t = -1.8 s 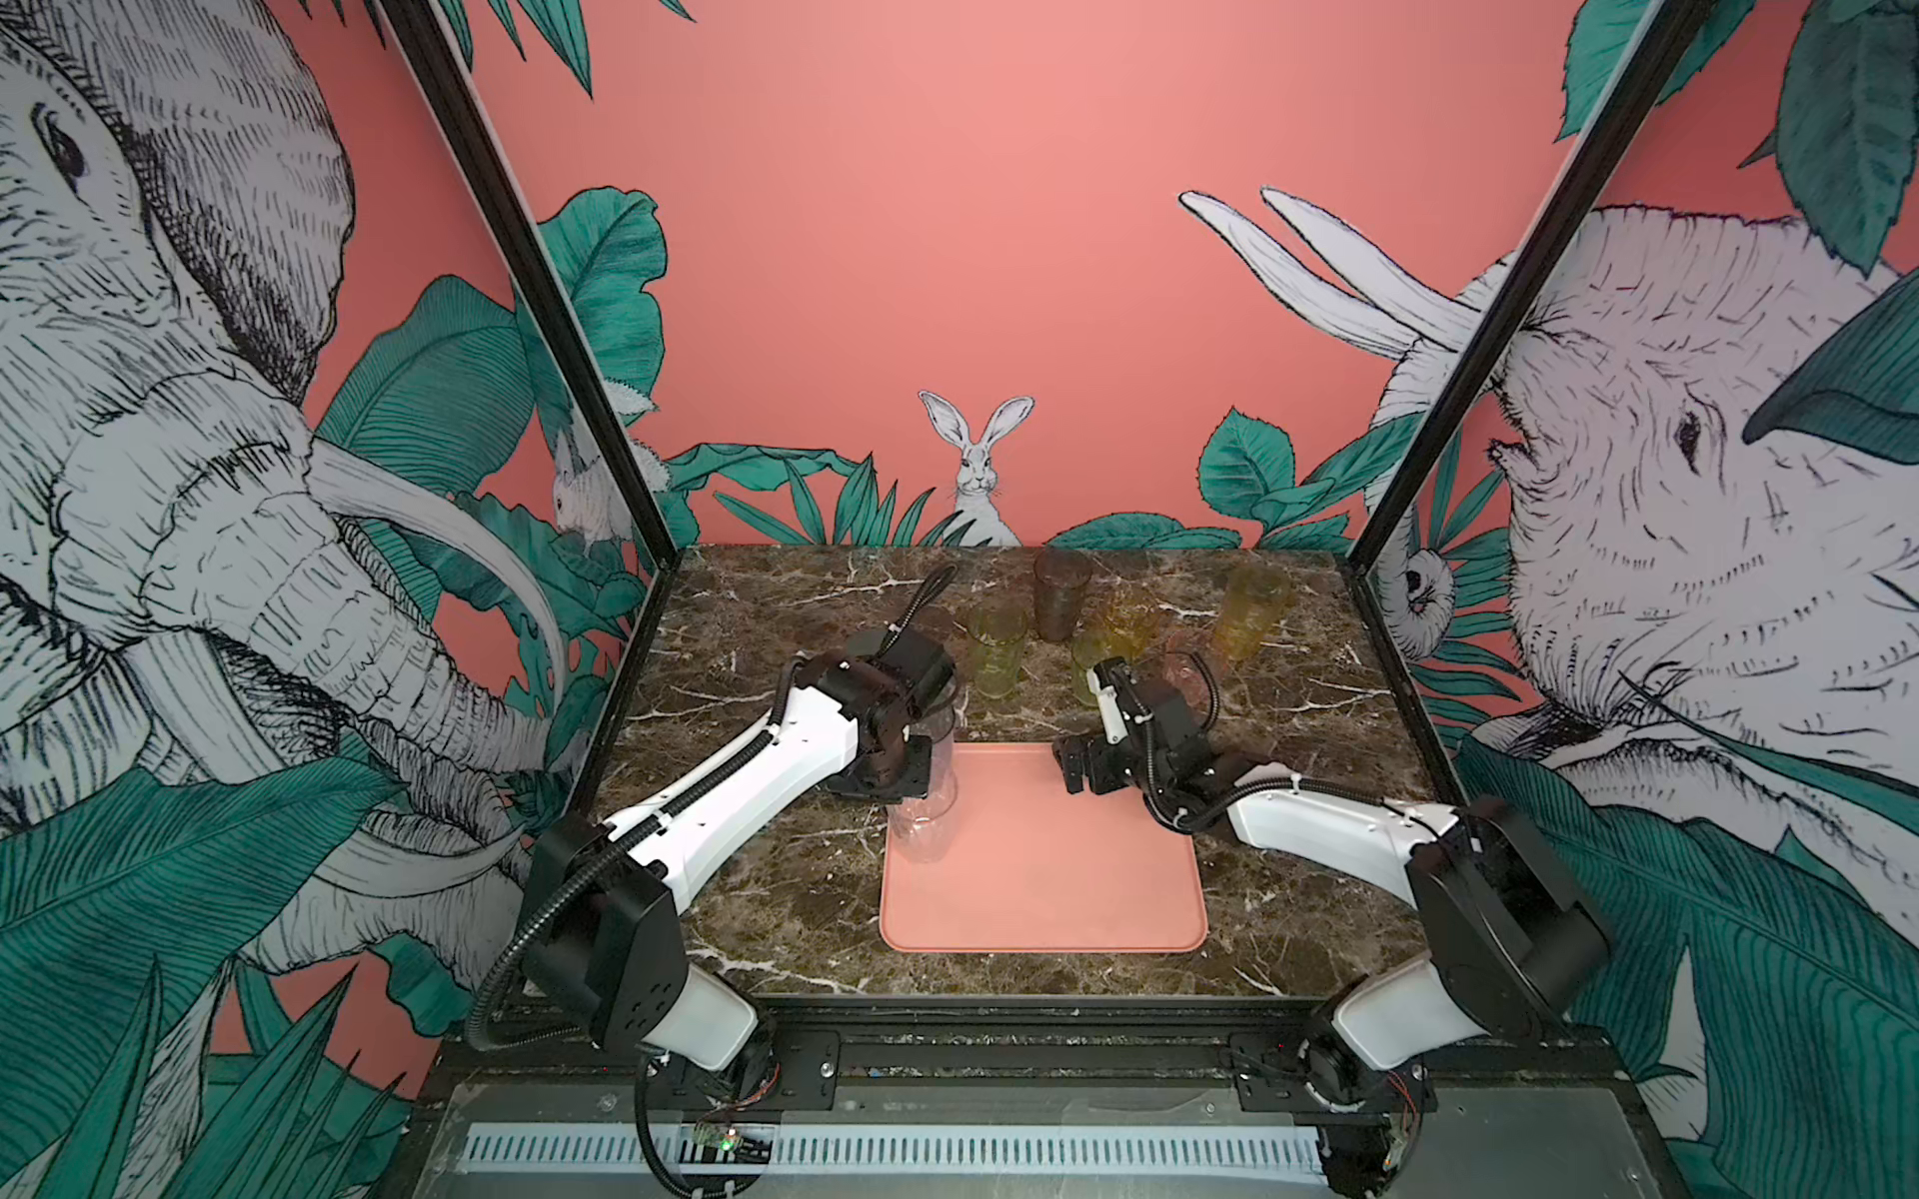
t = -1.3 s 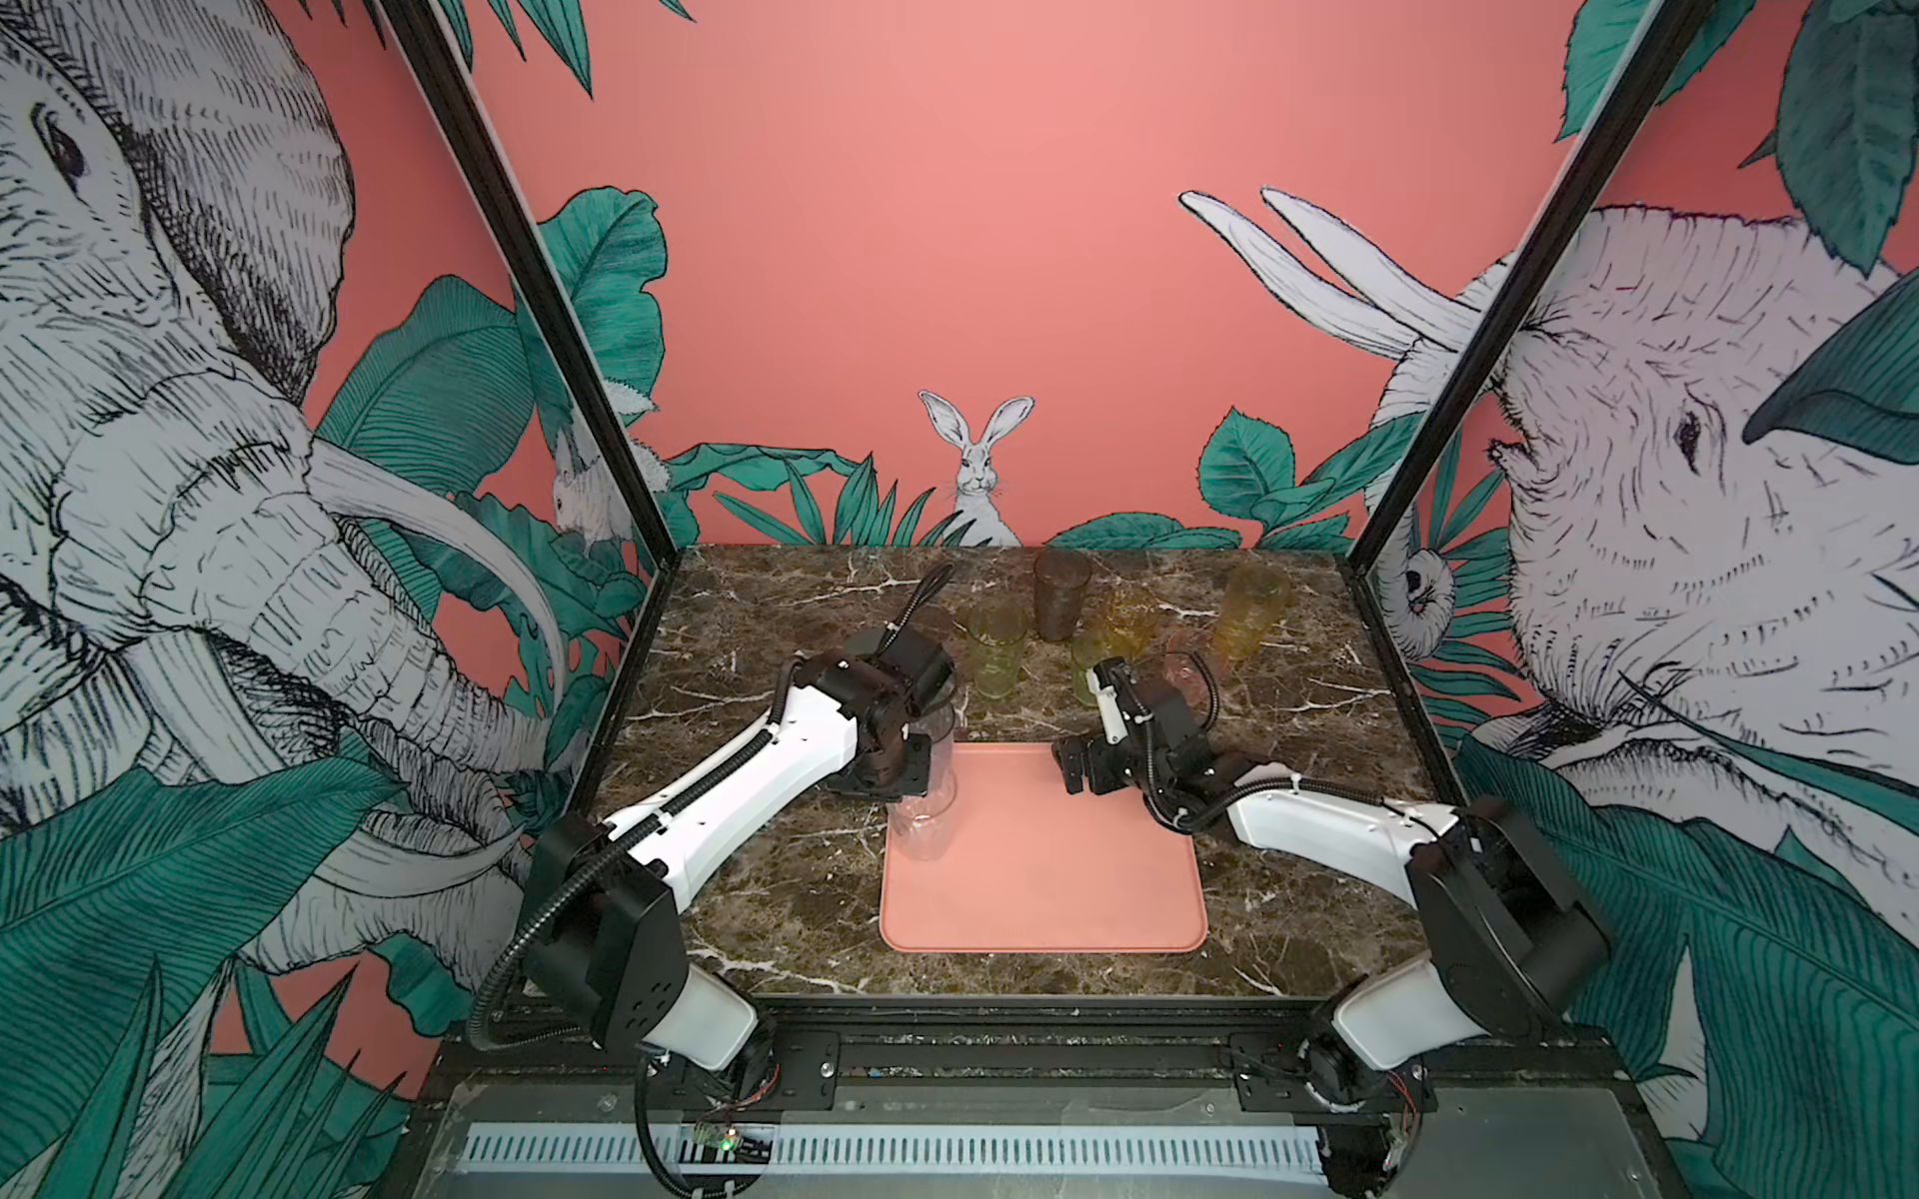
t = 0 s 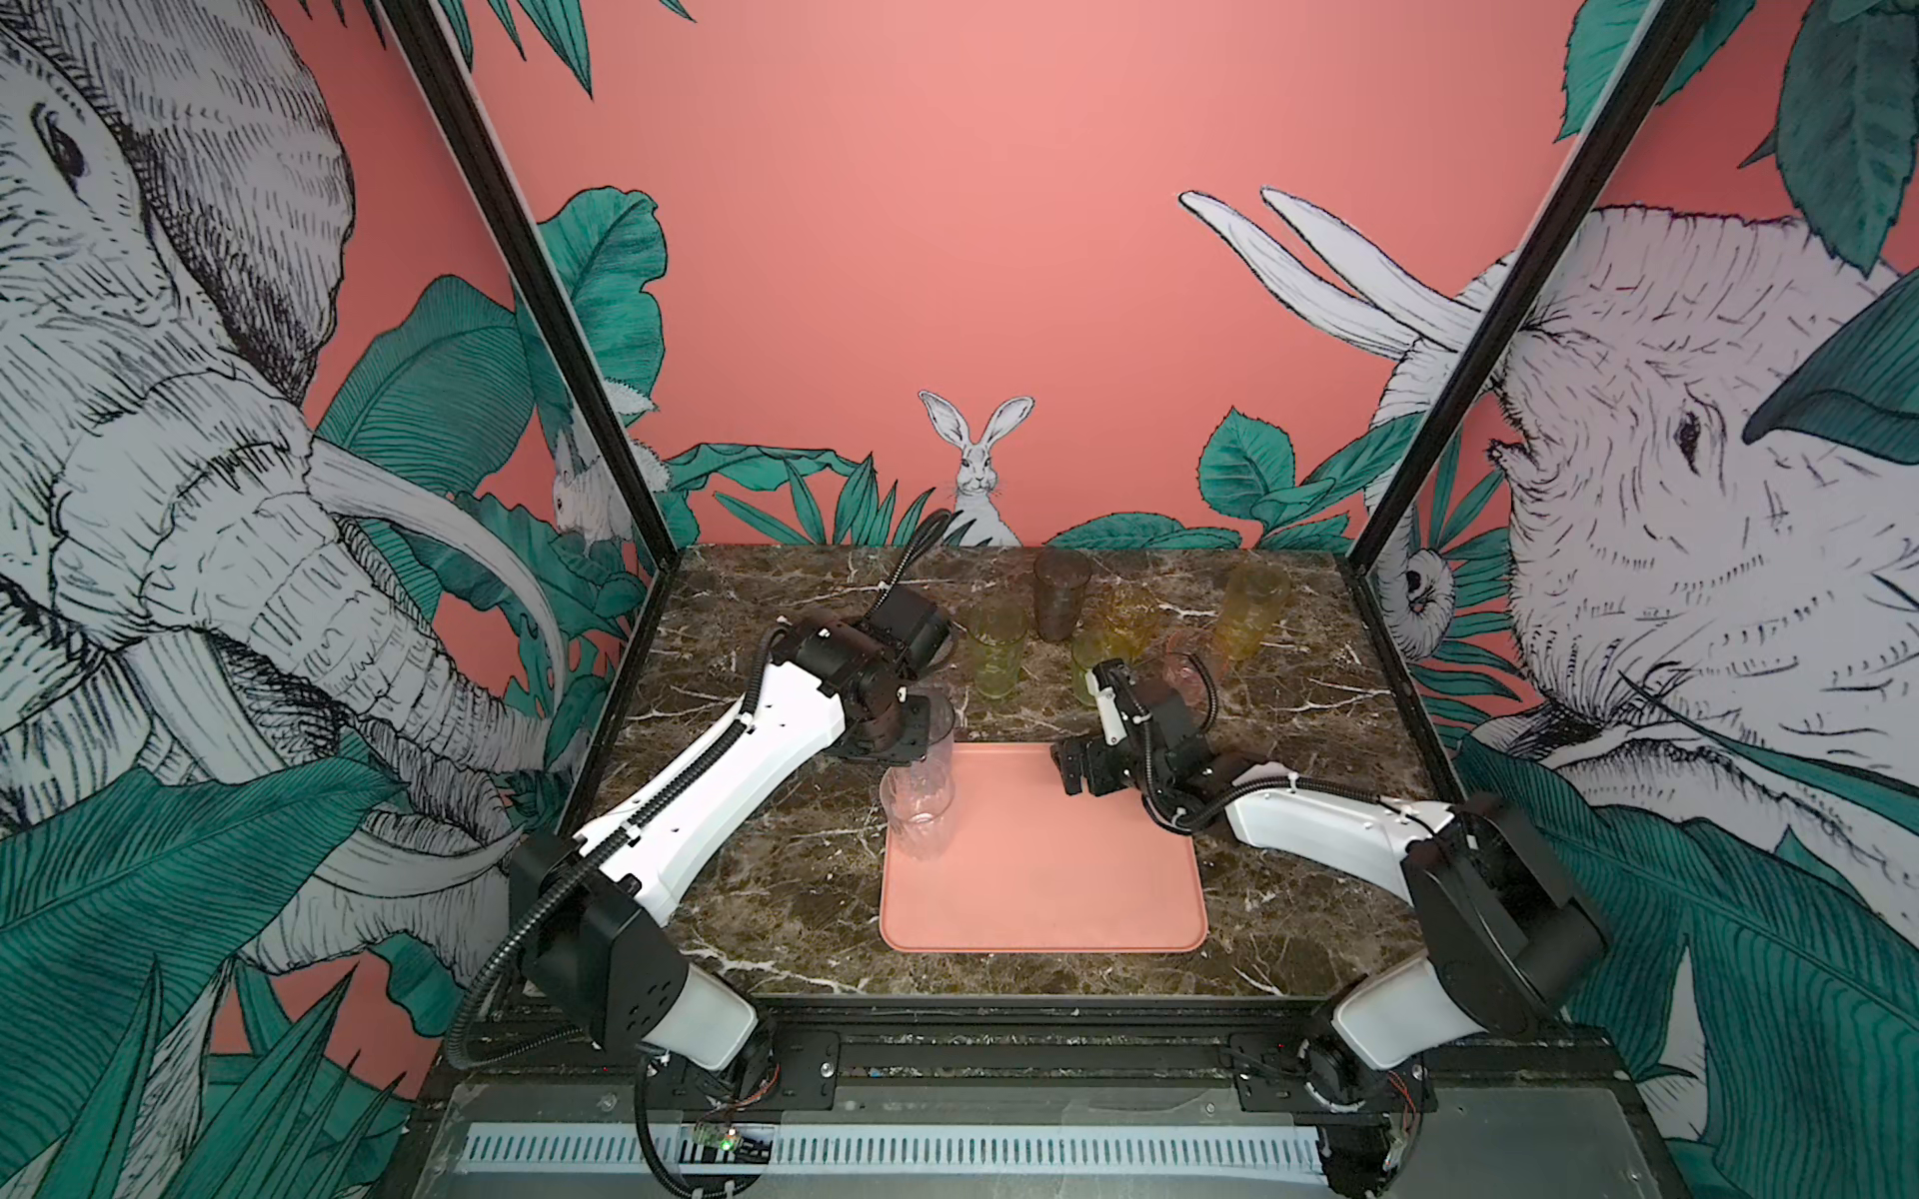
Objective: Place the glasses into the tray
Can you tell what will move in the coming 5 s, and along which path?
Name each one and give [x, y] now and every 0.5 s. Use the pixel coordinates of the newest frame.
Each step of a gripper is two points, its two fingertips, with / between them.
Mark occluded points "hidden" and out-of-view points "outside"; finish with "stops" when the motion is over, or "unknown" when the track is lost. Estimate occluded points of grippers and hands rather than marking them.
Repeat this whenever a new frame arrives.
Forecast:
robot's left gripper: [875, 749]/[900, 750] [872, 703]/[906, 706] [896, 654]/[939, 659] [911, 626]/[978, 634] [916, 610]/[990, 615] [928, 617]/[997, 616] [947, 625]/[1003, 621] [961, 620]/[998, 618] [970, 621]/[991, 619] [973, 623]/[981, 622] [972, 627]/[977, 626]

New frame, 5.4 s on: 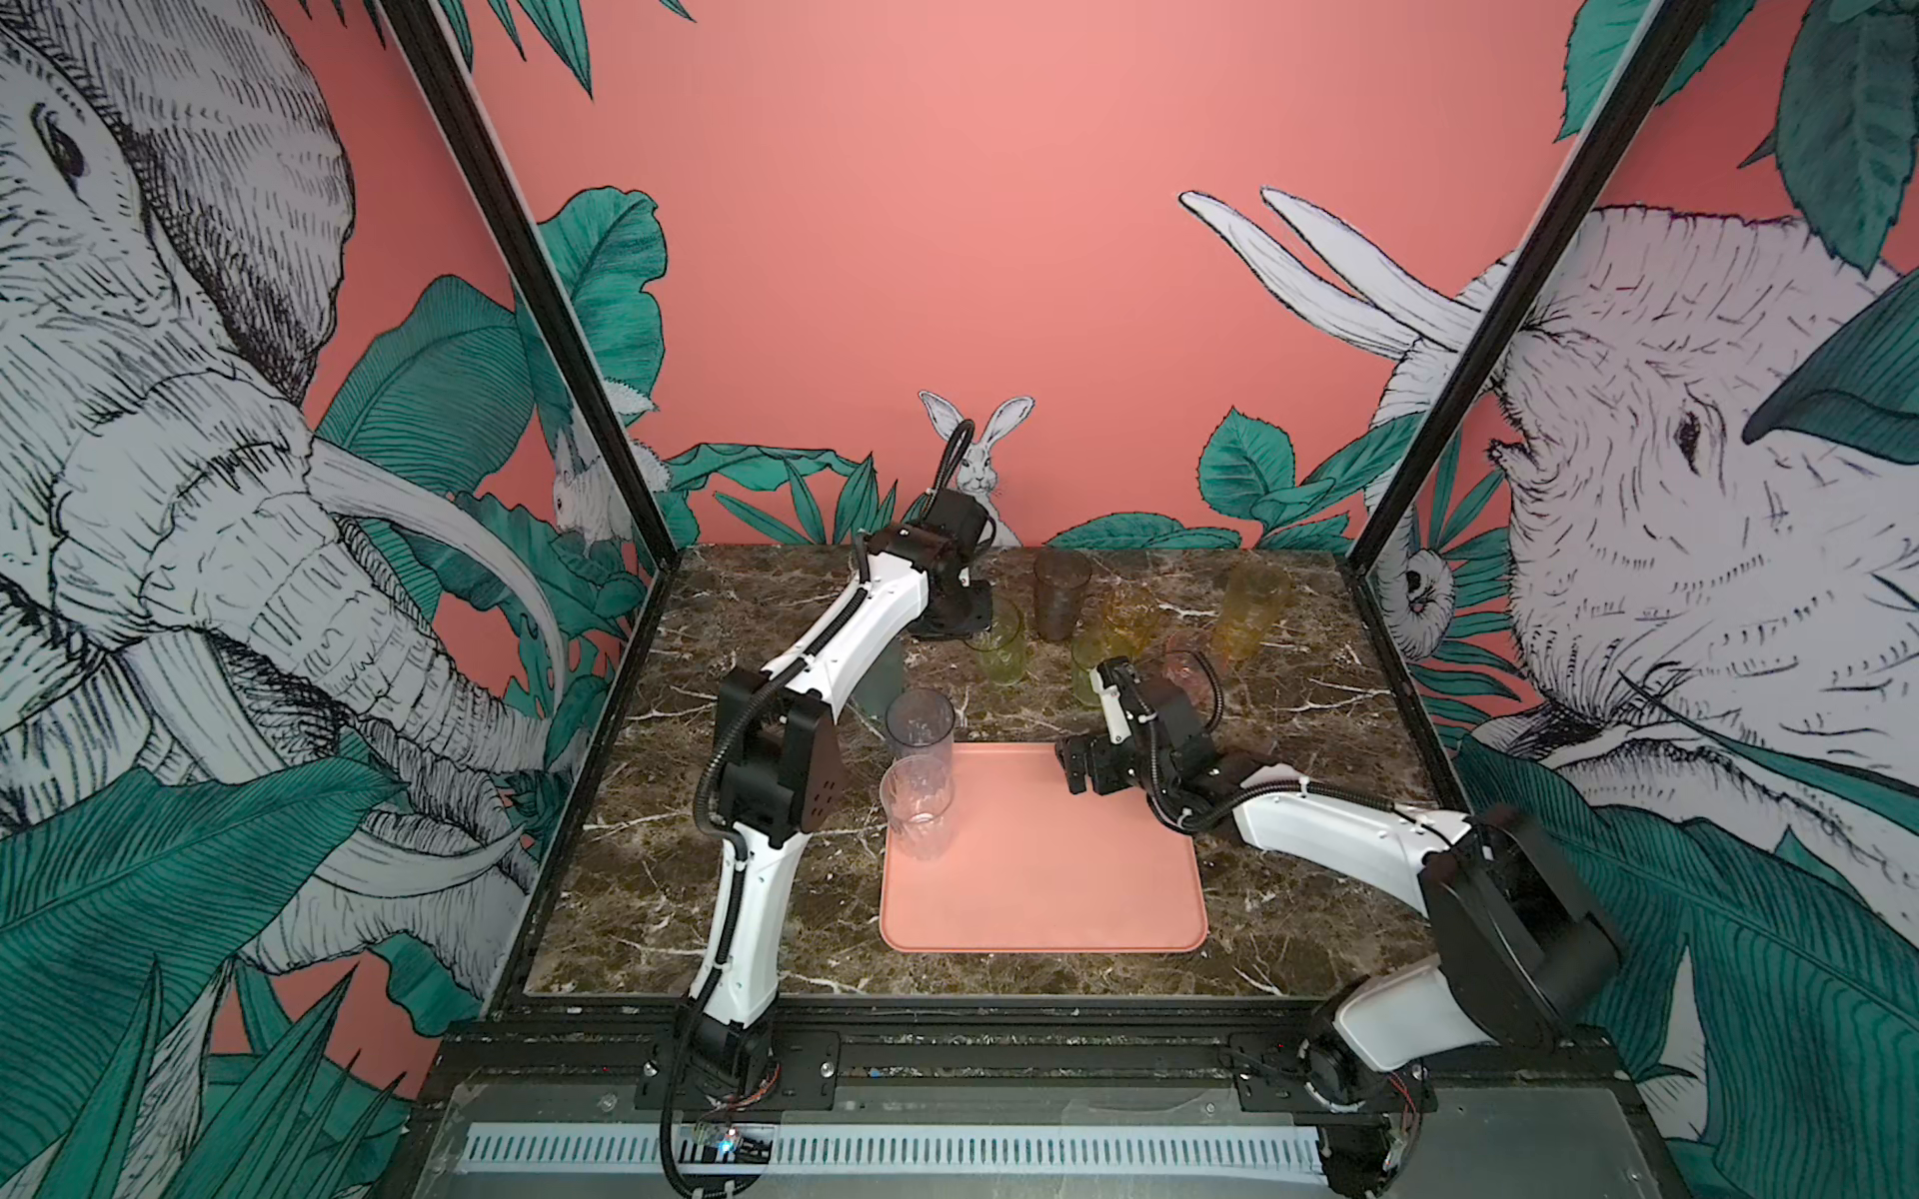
yellow-green glass: [1002, 641] [996, 630] [996, 644] [987, 684] [970, 739] [947, 812] [930, 857] [912, 893] stops
robot's left gripper: [966, 629]/[971, 628] [956, 614]/[961, 614] [958, 634]/[963, 635] [945, 674]/[951, 675] [924, 724]/[930, 726] [904, 799]/[910, 801] [891, 841]/[897, 842] [870, 881]/[876, 882] stops

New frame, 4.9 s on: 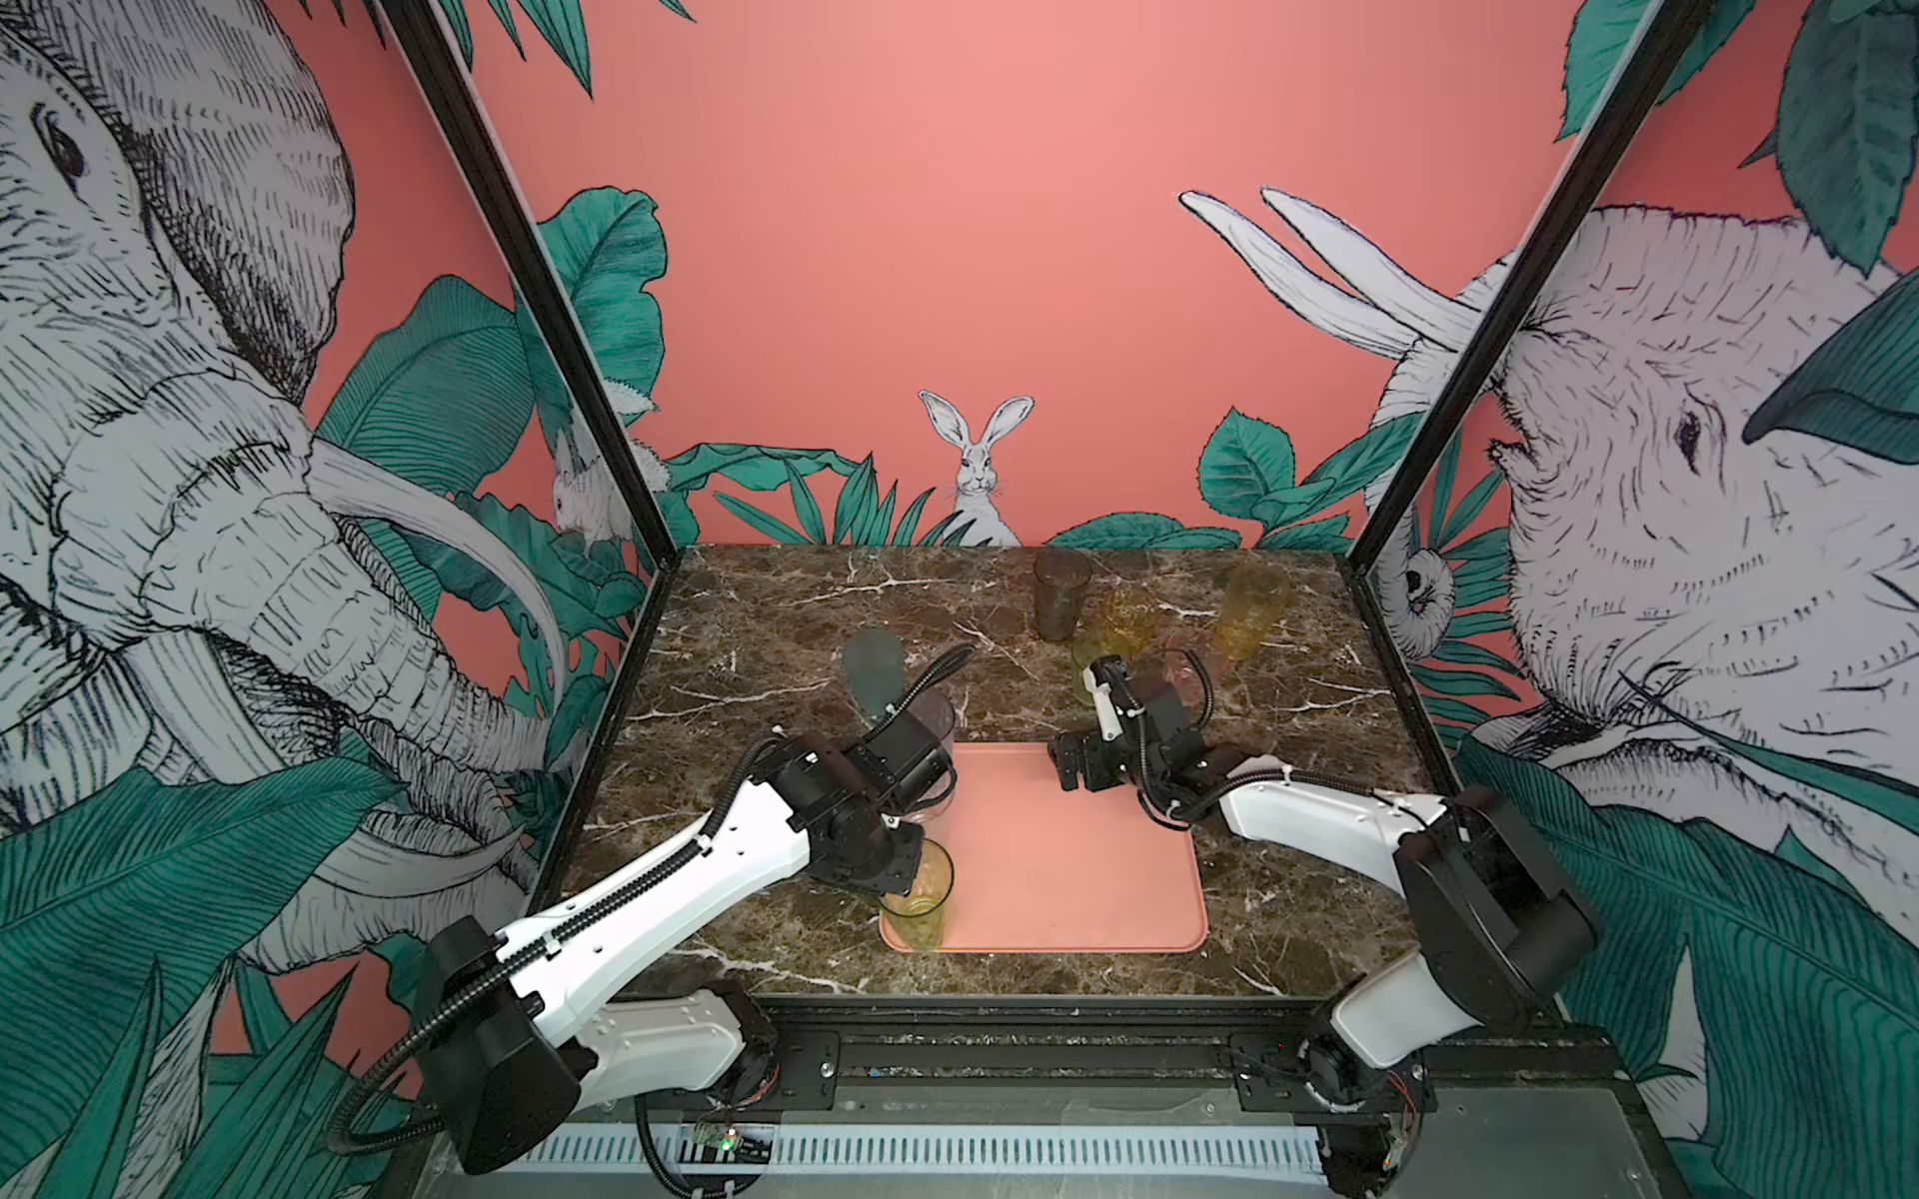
robot's left gripper: [879, 877]/[885, 878] [877, 874]/[883, 875] [871, 871]/[888, 875] [871, 854]/[898, 860] [845, 829]/[883, 835] [787, 810]/[849, 817] [751, 806]/[823, 803] [744, 808]/[825, 806] [696, 808]/[790, 798] stops
robot's right gripper: [1049, 750]/[1113, 735] [1050, 752]/[1113, 737] [1050, 754]/[1114, 739] [1048, 751]/[1112, 737] [1048, 751]/[1112, 737] [1044, 745]/[1108, 732] [1051, 704]/[1118, 693] [1068, 643]/[1143, 629] [1086, 583]/[1161, 577] [1068, 553]/[1140, 549] [1059, 540]/[1129, 537]

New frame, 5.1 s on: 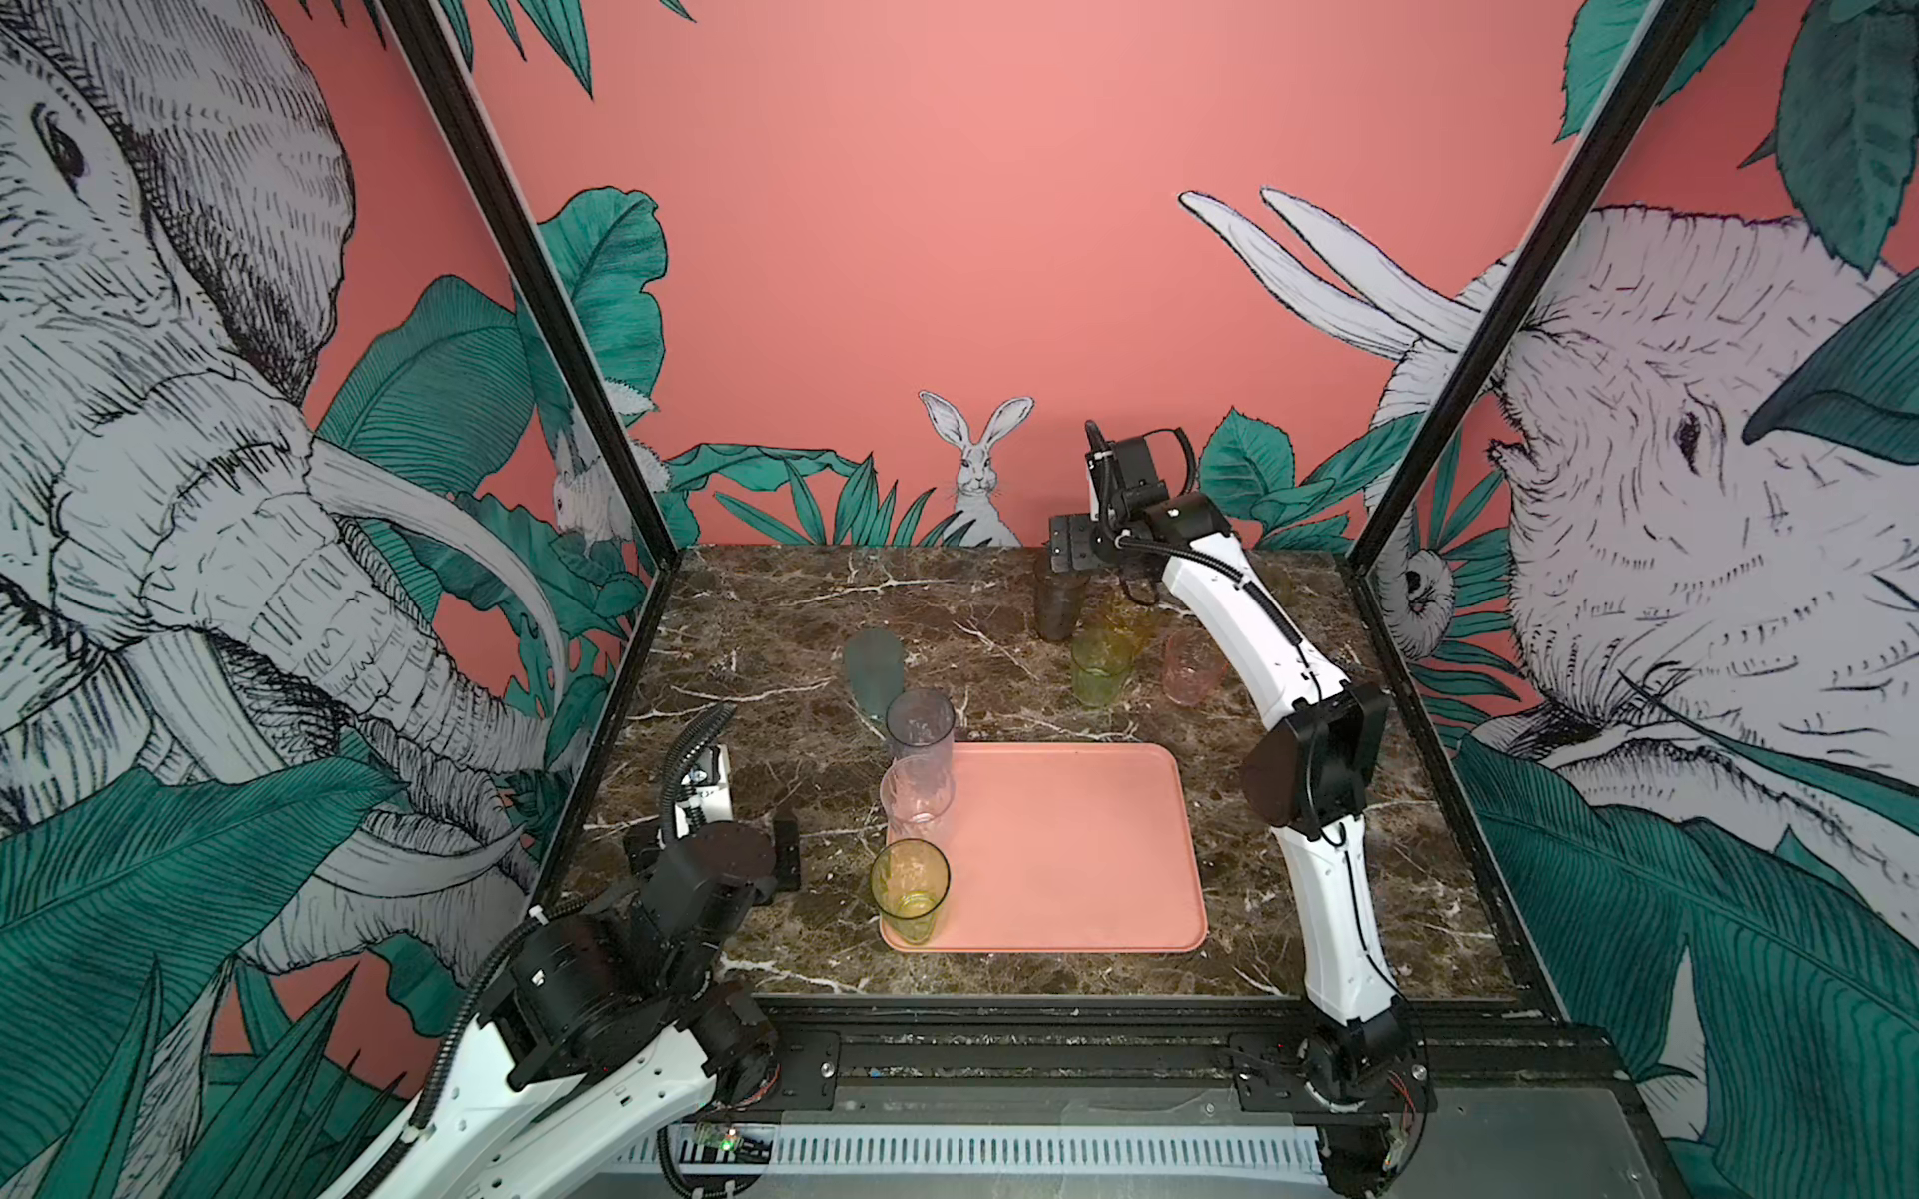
dark brown glass: [1059, 594] [1059, 594] [1059, 594] [1059, 594] [1058, 594] [1056, 596] [1054, 598] [1055, 603] [1060, 609] [1070, 651] [1073, 704]
robot's right gripper: [1060, 544]/[1129, 541] [1061, 558]/[1125, 557] [1061, 559]/[1117, 559] [1061, 570]/[1110, 570] [1071, 572]/[1097, 572] [1080, 575]/[1087, 575] [1076, 578]/[1081, 578] [1090, 546]/[1096, 546] [1095, 568]/[1101, 567] [1102, 625]/[1107, 624] [1110, 682]/[1116, 680]

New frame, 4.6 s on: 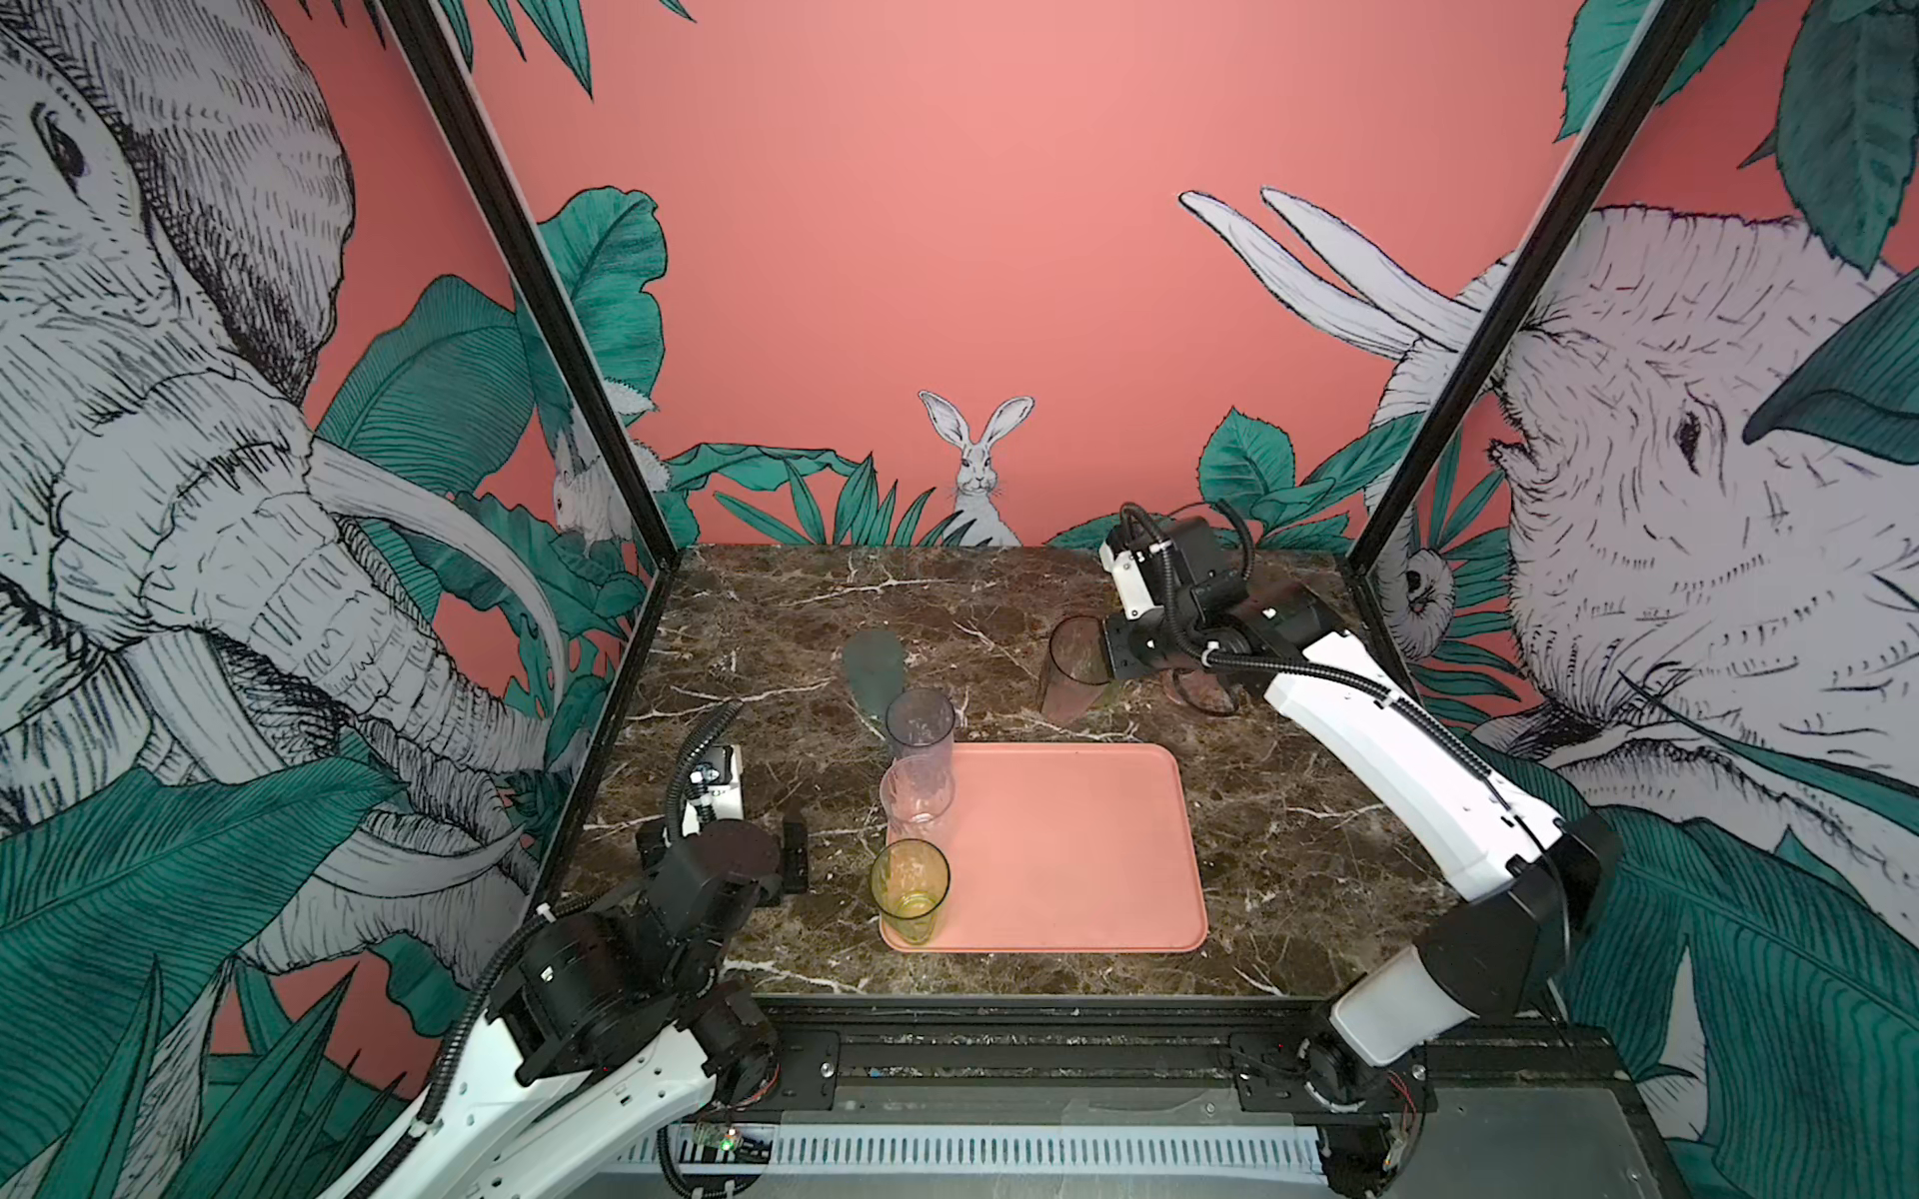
dark brown glass: [1073, 668] [1073, 716] [1046, 743] stops
robot's right gripper: [1108, 643]/[1114, 642] [1105, 692]/[1111, 690] [1073, 716]/[1079, 714] [1069, 725]/[1074, 723] [1068, 727]/[1074, 725] [1067, 721]/[1072, 719] [1070, 718]/[1076, 716] [1060, 719]/[1087, 711] [1033, 678]/[1068, 668] [992, 661]/[1027, 652] [934, 652]/[976, 642]

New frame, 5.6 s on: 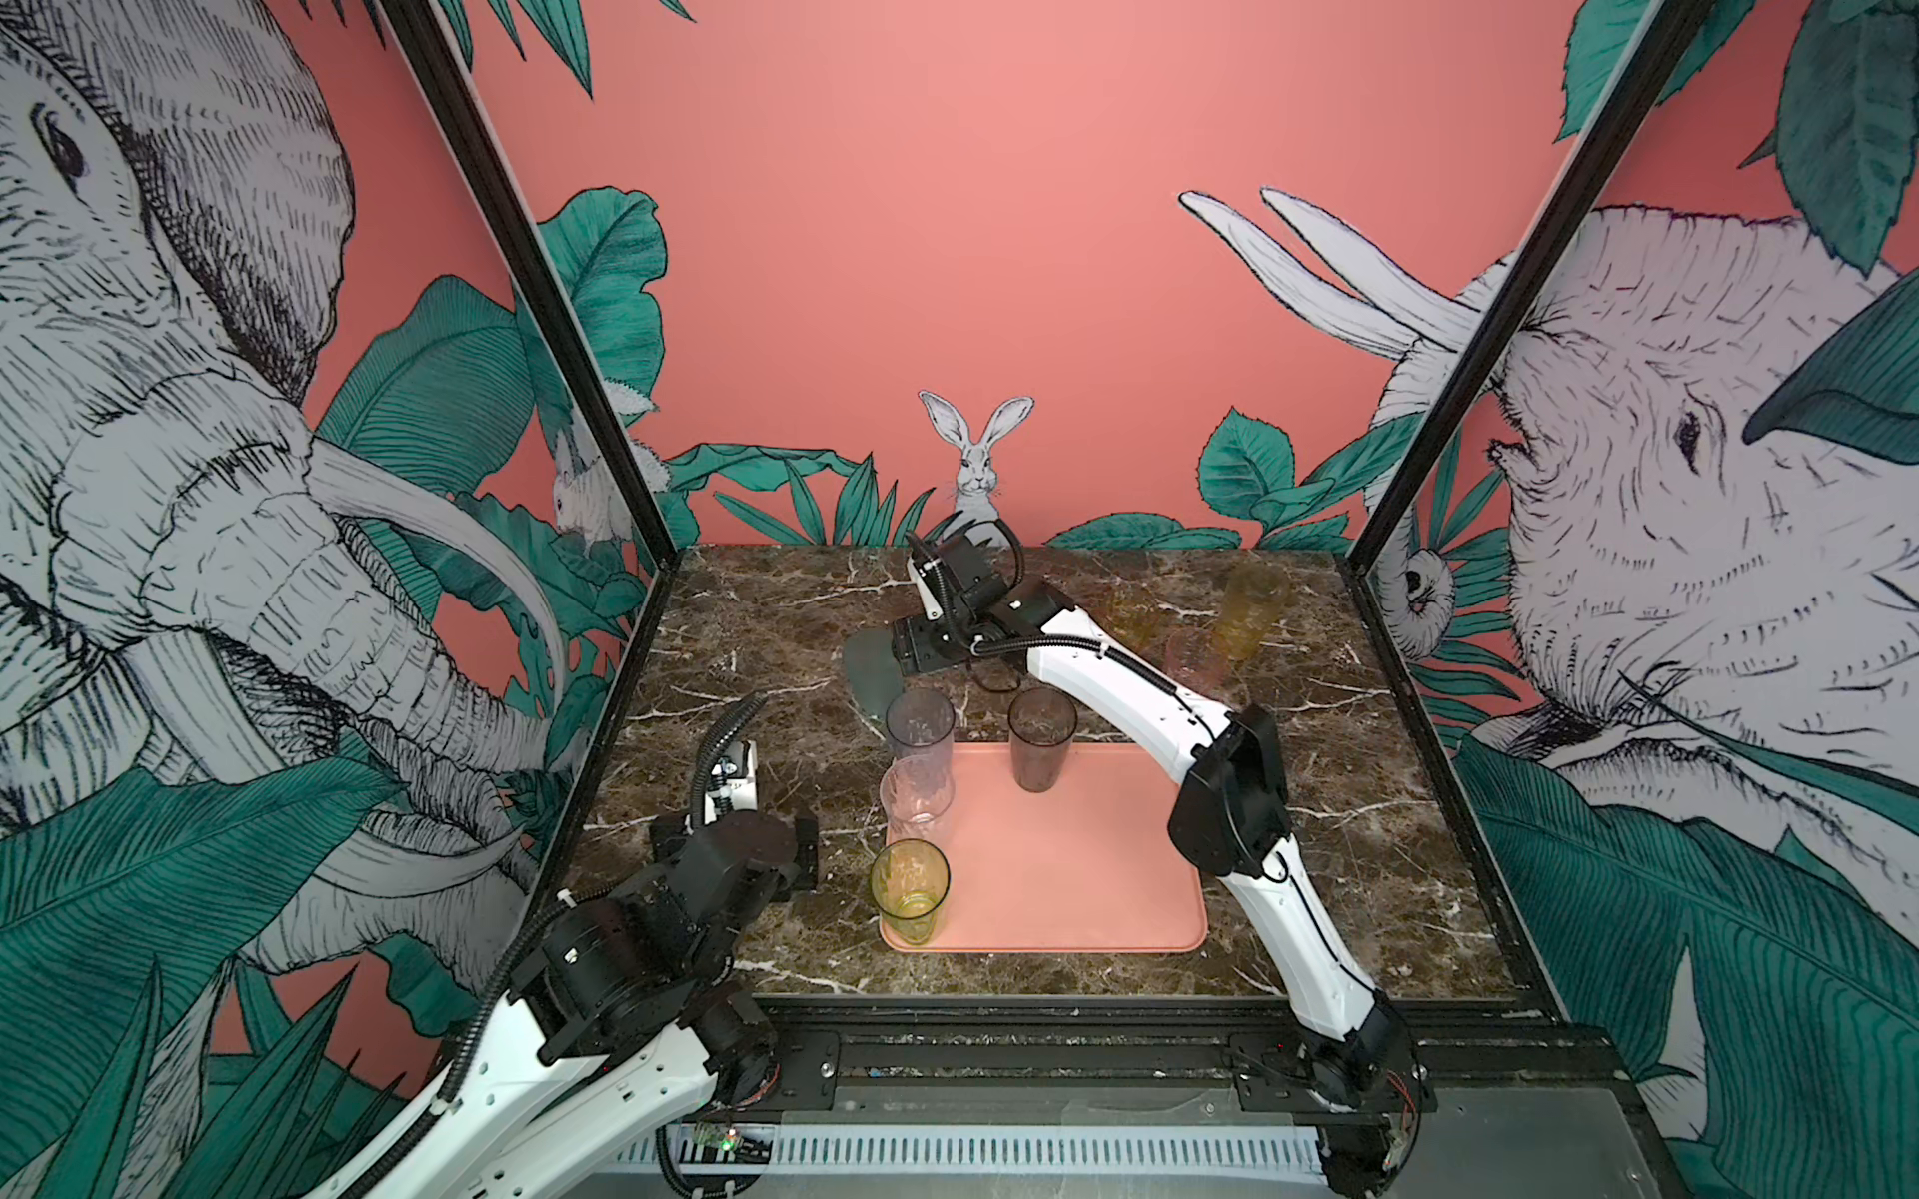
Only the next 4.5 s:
frosted teal glass: [875, 677] [875, 677] [875, 677] [875, 677] [875, 679] [876, 683] [883, 683] [884, 677] [901, 629] [953, 587]
robot's right gripper: [893, 650]/[945, 640] [882, 655]/[935, 647] [878, 652]/[927, 647] [876, 650]/[923, 646] [881, 656]/[917, 654] [889, 655]/[910, 654] [894, 656]/[906, 655] [908, 657]/[911, 656] [924, 609]/[929, 608] [988, 559]/[992, 558]

